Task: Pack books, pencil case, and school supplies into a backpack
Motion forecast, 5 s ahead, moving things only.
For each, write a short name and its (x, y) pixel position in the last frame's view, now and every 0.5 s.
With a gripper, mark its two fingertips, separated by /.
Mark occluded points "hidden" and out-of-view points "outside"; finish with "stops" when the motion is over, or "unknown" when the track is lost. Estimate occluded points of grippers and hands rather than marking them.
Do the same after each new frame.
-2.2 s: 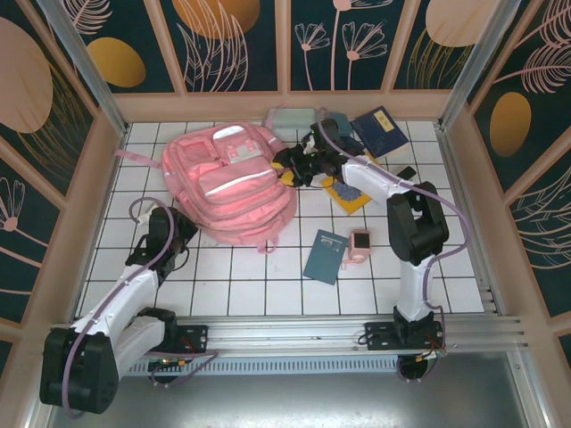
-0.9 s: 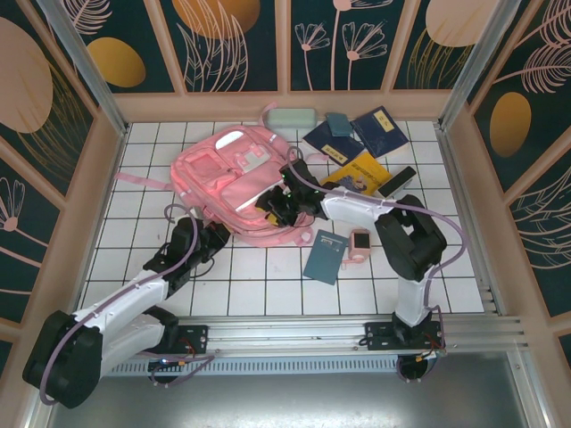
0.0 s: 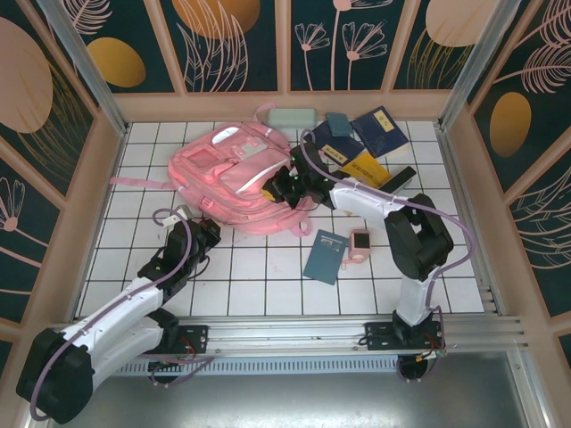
pink backpack: (237, 177) (238, 179) (241, 180) (246, 180) (245, 181) (250, 177) stops
robot's left gripper: (212, 222)/(212, 221) (198, 215)/(199, 215) (185, 216)/(185, 215) (182, 211)/(191, 203) (214, 213)/(230, 210) (232, 225)/(245, 219) (245, 226)/(254, 220) (252, 220)/(259, 215) (253, 222)/(259, 217) (254, 217)/(255, 217) (249, 215)/(249, 215)
robot's right gripper: (273, 183)/(274, 183) (273, 178)/(273, 178) (277, 178)/(277, 179) (275, 179)/(275, 179) (273, 172)/(273, 172) (284, 162)/(284, 162) (280, 160)/(281, 160) (277, 158)/(277, 158) stops

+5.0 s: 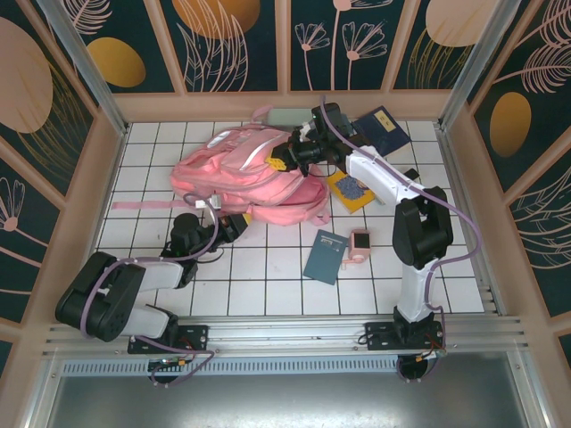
pink backpack: (249, 176) (248, 177) (248, 177) (247, 177) (247, 178) (247, 183) (226, 194) (224, 194) (224, 194) (222, 193) (219, 192)
robot's left gripper: (249, 215)/(249, 215) (248, 214)/(250, 213) (243, 215)/(243, 215) (217, 220)/(218, 219) (202, 209)/(206, 207) (177, 191)/(191, 182) (202, 171)/(221, 167) (252, 185)/(282, 192) (248, 191)/(277, 202) (243, 199)/(266, 208) (253, 203)/(255, 203)
robot's right gripper: (274, 155)/(274, 156) (275, 160)/(275, 160) (280, 162)/(280, 163) (283, 164)/(283, 165) (283, 162)/(283, 163) (271, 174)/(271, 175) (278, 179)/(290, 190) (325, 170)/(338, 179) (336, 181)/(348, 190) (333, 180)/(345, 189) (333, 182)/(343, 189)

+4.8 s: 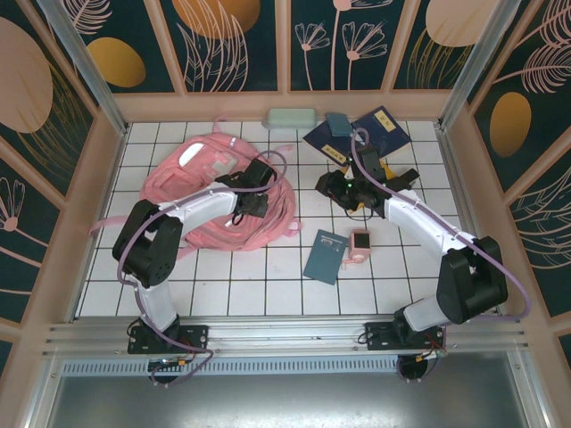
navy book with yellow label: (381, 132) (381, 132) (381, 132) (381, 132) (381, 132) (381, 132) (374, 131) (362, 135) stops
navy book with yellow label: (334, 143) (334, 143) (334, 143) (334, 143) (334, 143) (334, 143) (329, 144) (315, 147) stops
yellow illustrated book: (360, 182) (360, 182) (360, 182) (360, 182) (360, 182) (360, 182) (357, 183) (352, 189) stops
robot's left gripper: (251, 203)/(256, 204) (249, 193)/(251, 193) (227, 177)/(228, 177) (237, 180)/(238, 180) (239, 183)/(240, 182) (248, 185)/(249, 185) (247, 182)/(248, 182) (247, 182)/(248, 182) (249, 184)/(250, 183) (243, 184)/(249, 181) (233, 170)/(250, 164)
robot's right gripper: (332, 182)/(343, 190) (342, 179)/(353, 186) (358, 185)/(371, 192) (383, 184)/(397, 197) (421, 145)/(435, 162) (414, 123)/(429, 141) (393, 129)/(407, 144) (369, 143)/(379, 153) (371, 129)/(377, 138) (379, 135)/(379, 136) (380, 126)/(380, 127)

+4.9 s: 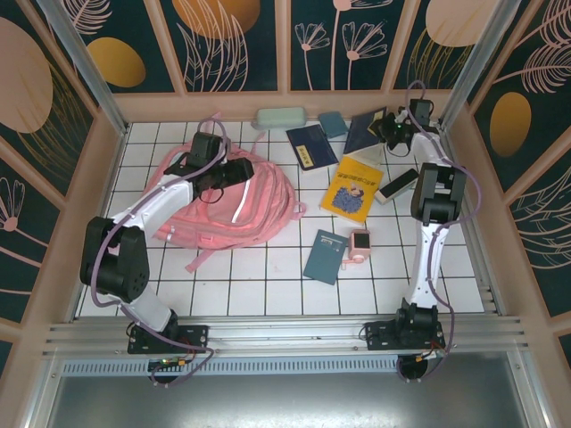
navy book with yellow label: (365, 133) (329, 140) (302, 154) (294, 155) (288, 151) (282, 148) (287, 158) (293, 162) (305, 167) (320, 174) (335, 180)
robot's left gripper: (233, 174)/(249, 169) (256, 160)/(271, 152) (271, 164)/(282, 153) (280, 153)/(283, 146) (280, 143)/(281, 142) (272, 137)/(273, 136) (275, 150)/(276, 149) (275, 151)/(276, 151) (247, 162)/(264, 159) (242, 191)/(262, 192) (245, 196)/(264, 199)
robot's right gripper: (380, 129)/(381, 130) (350, 124)/(350, 125) (306, 147)/(307, 148) (302, 142)/(302, 142) (306, 139)/(310, 147) (308, 136)/(323, 152) (294, 135)/(297, 148) (301, 146)/(301, 147) (346, 154)/(348, 156) (355, 172)/(357, 174) (358, 175)/(360, 176)

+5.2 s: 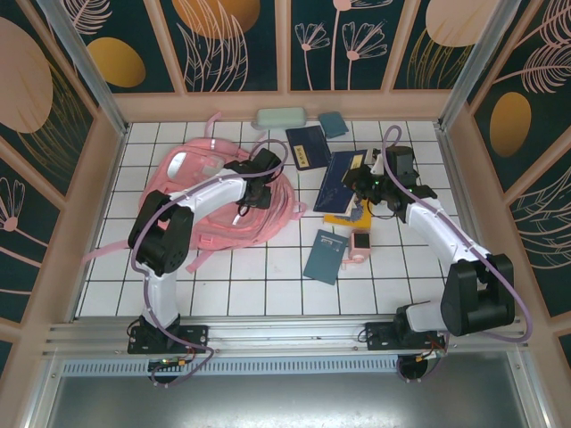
pink backpack: (219, 195) (225, 192) (231, 188) (234, 187) (240, 186) (238, 181) (224, 180) (202, 199) (194, 206) stops
navy book with yellow label: (341, 183) (330, 183) (319, 183) (278, 188) (250, 183) hidden hidden hidden hidden hidden hidden
robot's left gripper: (247, 197)/(260, 199) (253, 193)/(254, 194) (232, 156)/(233, 156) (235, 156)/(236, 156) (245, 155)/(246, 155) (235, 148)/(235, 148) (208, 149)/(209, 149) (208, 174)/(209, 174) (216, 191)/(226, 188) (262, 160)/(282, 159) (305, 191)/(321, 187)
robot's right gripper: (358, 176)/(359, 177) (356, 177)/(358, 178) (334, 174)/(335, 176) (290, 175)/(291, 177) (252, 168)/(253, 170) (244, 154)/(256, 169) (285, 153)/(298, 164) (352, 165)/(370, 177) (374, 192)/(391, 206) (371, 197)/(388, 211) (366, 189)/(381, 203)

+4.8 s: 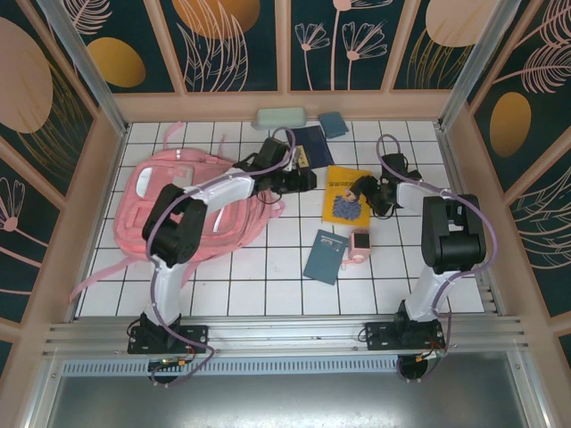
yellow illustrated book: (347, 196) (335, 197) (327, 198) (325, 198) (324, 197) (326, 195) (324, 194) (323, 194) (323, 194) (321, 196) (319, 198)
robot's left gripper: (297, 184)/(315, 181) (313, 190)/(327, 185) (308, 191)/(324, 186) (300, 190)/(317, 186) (303, 192)/(317, 187) (311, 190)/(319, 186) (312, 193)/(324, 186) (321, 180)/(330, 172) (318, 184)/(329, 176) (310, 197)/(321, 190) (314, 196)/(315, 196)
robot's right gripper: (368, 191)/(383, 205) (356, 186)/(370, 199) (349, 185)/(362, 198) (347, 186)/(360, 199) (345, 186)/(358, 199) (346, 187)/(358, 199) (343, 186)/(355, 198) stops

